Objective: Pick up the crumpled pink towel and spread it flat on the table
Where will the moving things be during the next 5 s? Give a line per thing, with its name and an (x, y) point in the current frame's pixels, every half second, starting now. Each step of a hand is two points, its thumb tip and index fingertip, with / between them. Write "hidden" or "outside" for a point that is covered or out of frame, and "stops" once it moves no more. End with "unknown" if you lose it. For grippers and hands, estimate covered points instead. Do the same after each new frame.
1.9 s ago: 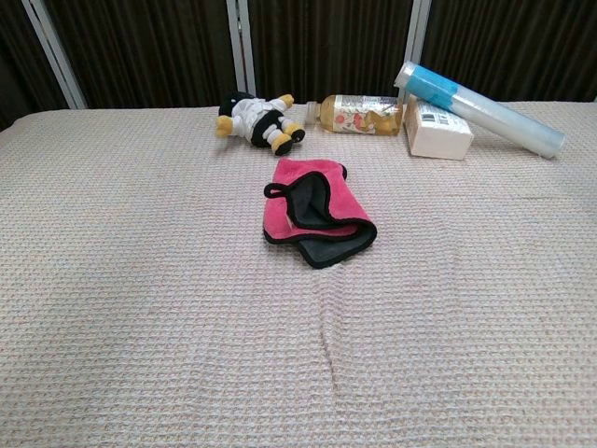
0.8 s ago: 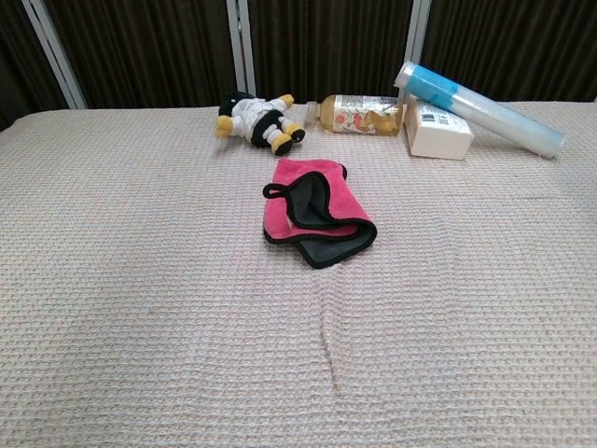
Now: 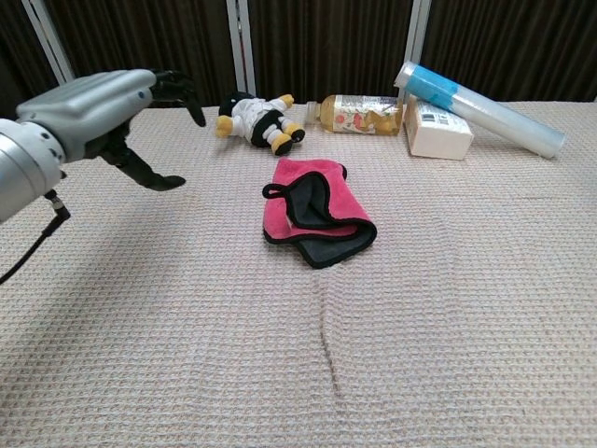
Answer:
pink towel with black trim: (317, 211) (317, 211) (317, 211) (317, 211) (315, 212) (312, 212) (305, 193) (319, 136) (416, 119) (419, 125) (421, 126)
left robot hand: (183, 181)/(202, 124) (271, 212)/(288, 136) (293, 209)/(306, 140) (299, 212)/(305, 164) (285, 217)/(286, 193) (269, 211)/(269, 189) (267, 158)/(269, 136) (301, 33)/(307, 13) outside outside outside
right robot hand: outside outside outside outside outside outside outside outside outside (523, 182)/(516, 145) (492, 193)/(489, 163)

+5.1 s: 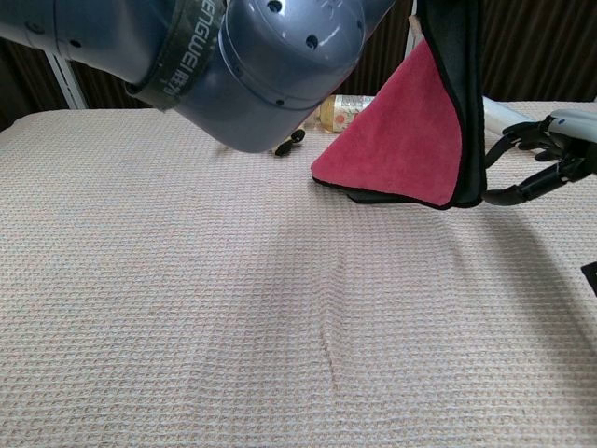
pink towel with black trim: (421, 126) (422, 130) (417, 130) (420, 129) (413, 119) (373, 100) (348, 94) (348, 91) (353, 97) (354, 126) (356, 161)
left robot hand: outside outside outside outside outside outside outside outside (276, 23)/(273, 6) (265, 70)/(263, 53) (251, 129)/(246, 113)
right robot hand: (484, 196)/(482, 167) (455, 196)/(465, 166) (459, 191)/(473, 179) (479, 191)/(489, 177) (497, 144)/(500, 129) (460, 96)/(470, 83) (447, 60)/(460, 46) outside (456, 39)/(466, 29) (466, 90)/(475, 78) (488, 144)/(500, 132)

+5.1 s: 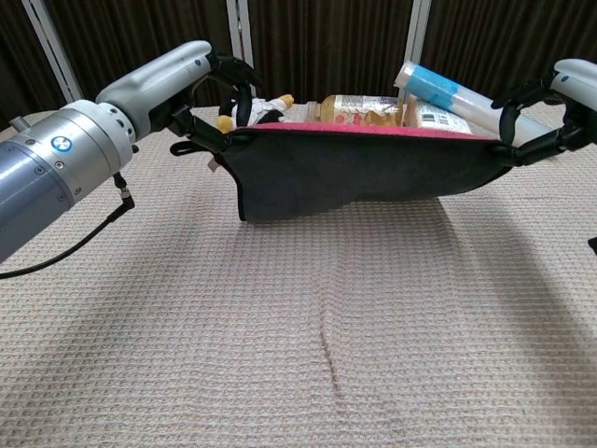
pink towel with black trim: (356, 168) (359, 191) (355, 220) (353, 237) (365, 255) (385, 278) (389, 284) (389, 284) (389, 284) (386, 288) (381, 294)
left robot hand: (248, 141)/(243, 125) (230, 174)/(225, 157) (219, 221)/(212, 204) (217, 260)/(209, 243) (205, 292)/(215, 254) (179, 323)/(217, 247) (171, 334)/(212, 253) (184, 321)/(226, 265) (232, 350)/(284, 324) (247, 392)/(299, 368) (225, 405)/(285, 358)
right robot hand: (493, 154)/(506, 142) (512, 206)/(527, 196) (507, 255)/(524, 247) (501, 289)/(520, 281) (521, 310)/(545, 305) (555, 328)/(586, 328) (587, 351)/(557, 240) outside outside outside outside

